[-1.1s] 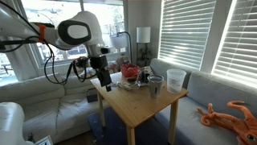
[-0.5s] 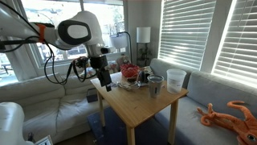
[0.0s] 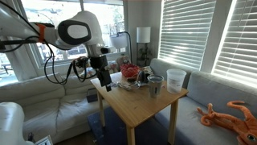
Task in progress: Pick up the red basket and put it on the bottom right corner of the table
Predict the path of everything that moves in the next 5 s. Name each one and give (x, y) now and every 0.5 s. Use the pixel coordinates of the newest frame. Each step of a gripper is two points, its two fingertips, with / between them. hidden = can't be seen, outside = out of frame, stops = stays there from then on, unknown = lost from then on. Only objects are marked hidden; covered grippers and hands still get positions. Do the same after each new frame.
gripper: (110, 91)/(104, 86) (117, 74)/(110, 72) (123, 64)/(116, 61) (124, 61)/(118, 58) (124, 61)/(118, 58) (122, 62)/(113, 60) (121, 67)/(111, 67) (126, 64)/(117, 67) (127, 63)/(119, 67) (127, 67)/(120, 70) (125, 70)/(123, 71)

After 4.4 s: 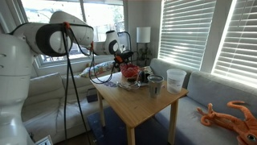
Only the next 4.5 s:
red woven basket: (130, 71) (130, 71) (129, 70) (124, 63) (118, 60) (117, 70) (121, 87) (128, 97) (132, 100) (134, 101)
gripper: (127, 66)/(120, 70) (125, 70)/(122, 71) (123, 69)/(122, 69) (117, 61)/(117, 61) (113, 56)/(112, 56) (113, 64)/(113, 64) (119, 80)/(119, 80) (127, 91)/(126, 91) (131, 93)/(131, 93) (132, 88)/(129, 87)

